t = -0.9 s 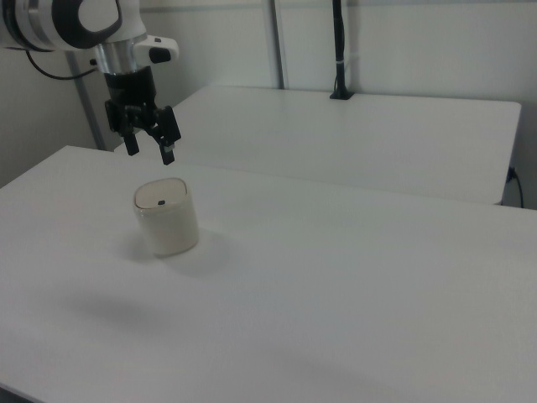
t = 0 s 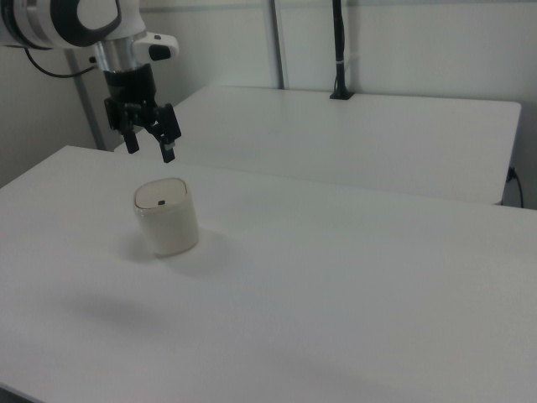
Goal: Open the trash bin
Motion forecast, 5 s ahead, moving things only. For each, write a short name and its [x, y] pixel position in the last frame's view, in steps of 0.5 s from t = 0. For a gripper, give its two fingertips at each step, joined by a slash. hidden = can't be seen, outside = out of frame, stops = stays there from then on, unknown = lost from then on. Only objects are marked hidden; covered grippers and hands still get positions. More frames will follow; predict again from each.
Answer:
cream trash bin lid: [160, 193] [160, 193] [160, 193] [160, 193] [160, 193] [160, 193] [160, 193] [159, 187] [156, 176] [154, 166] [154, 166]
gripper: [170, 161]/[137, 153] [164, 164]/[147, 160] [155, 163]/[155, 163] [158, 171]/[158, 171] [161, 185]/[161, 185] [163, 196]/[162, 196] [164, 201]/[164, 201] [160, 196]/[159, 196] [160, 166]/[160, 166] [173, 151]/[168, 150] [185, 153]/[151, 148]

